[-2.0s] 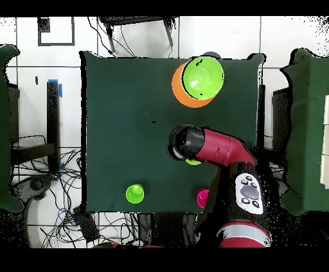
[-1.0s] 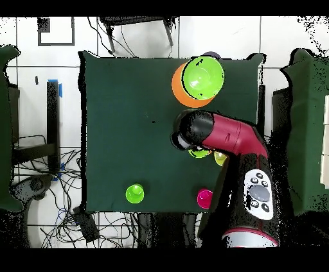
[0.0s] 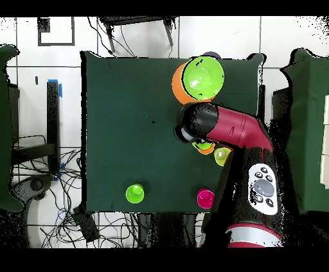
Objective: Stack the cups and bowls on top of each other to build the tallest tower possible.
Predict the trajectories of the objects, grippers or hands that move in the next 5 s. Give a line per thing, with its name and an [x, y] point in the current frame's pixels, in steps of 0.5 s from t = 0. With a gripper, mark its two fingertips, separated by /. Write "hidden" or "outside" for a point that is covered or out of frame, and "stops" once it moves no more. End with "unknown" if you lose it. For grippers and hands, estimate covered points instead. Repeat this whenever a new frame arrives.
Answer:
lime green cup: [203, 140] [206, 135] [207, 133] [206, 132] [203, 129] [202, 129] [200, 128] [196, 126] stops
gripper: [198, 130]/[198, 130] [202, 125]/[202, 125] [203, 124]/[203, 124] [202, 126]/[202, 126] [198, 123]/[204, 131] [200, 124]/[203, 128] [201, 125]/[201, 125] [202, 123]/[202, 123] [202, 123]/[202, 123] [202, 121]/[202, 121] [202, 119]/[202, 119]

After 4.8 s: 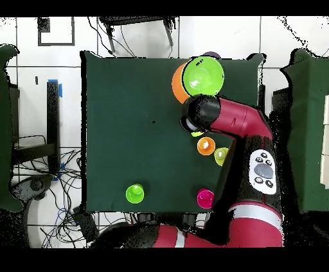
gripper: [203, 119]/[203, 119] [201, 121]/[201, 121] [201, 125]/[201, 125] [202, 125]/[202, 125] [204, 127]/[204, 127] [209, 129]/[209, 129] [213, 128]/[213, 128] [217, 123]/[217, 123] [216, 123]/[216, 123] [214, 125]/[214, 125] [211, 126]/[211, 126]

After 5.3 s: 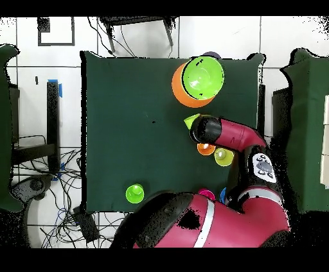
lime green cup: [194, 125] [186, 128] [180, 130] [176, 131] [174, 131] hidden hidden hidden [184, 130] [190, 130] [193, 130]
gripper: [208, 126]/[208, 126] [199, 130]/[199, 130] [192, 132]/[192, 132] [187, 136]/[187, 136] [186, 133]/[186, 133] [179, 125]/[179, 125] [174, 122]/[174, 122] [171, 123]/[171, 123] [174, 115]/[174, 115] [190, 115]/[190, 115] [217, 121]/[217, 121]

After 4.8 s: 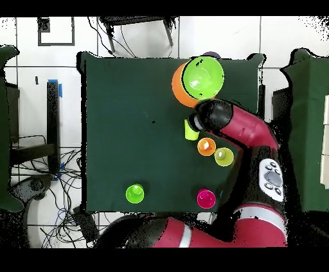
lime green cup: [192, 130] [192, 130] [191, 129] [189, 129] [189, 129] [188, 129] [187, 129] [179, 131] [166, 134] [160, 138] [156, 141]
gripper: [207, 117]/[207, 117] [225, 125]/[225, 125] [226, 125]/[226, 125] [222, 123]/[222, 123] [215, 128]/[215, 128] [210, 131]/[210, 131] [202, 129]/[202, 129] [190, 130]/[190, 130] [180, 129]/[180, 129] [179, 129]/[179, 129] [174, 129]/[174, 129]

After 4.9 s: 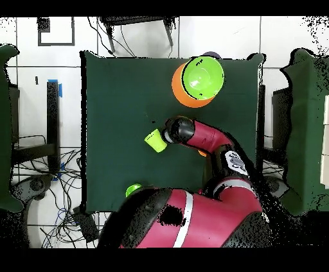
lime green cup: [156, 141] [153, 145] [149, 148] [147, 152] [145, 153] [145, 153] hidden [145, 153] stops
gripper: [176, 129]/[176, 129] [167, 126]/[167, 126] [162, 123]/[162, 123] [158, 122]/[164, 130] [147, 124]/[153, 132] [139, 130]/[145, 138] [130, 136]/[135, 145] [128, 133]/[133, 142] [133, 131]/[136, 140] [132, 136]/[135, 144] [131, 137]/[133, 146]

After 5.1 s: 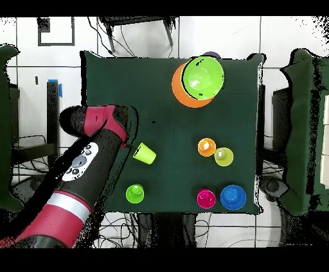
lime green cup: [145, 153] [145, 153] [145, 153] [145, 153] [145, 153] [147, 154] [148, 146] [163, 131] [188, 122] [200, 126] [211, 132]
gripper: [131, 136]/[134, 145] [133, 135]/[136, 144] [135, 140]/[137, 149] [136, 142]/[138, 150] [139, 146]/[141, 154] [144, 150]/[145, 157] [146, 152]/[146, 152] [156, 138]/[156, 138] [199, 133]/[199, 133] [222, 147]/[222, 147] [216, 153]/[216, 153]

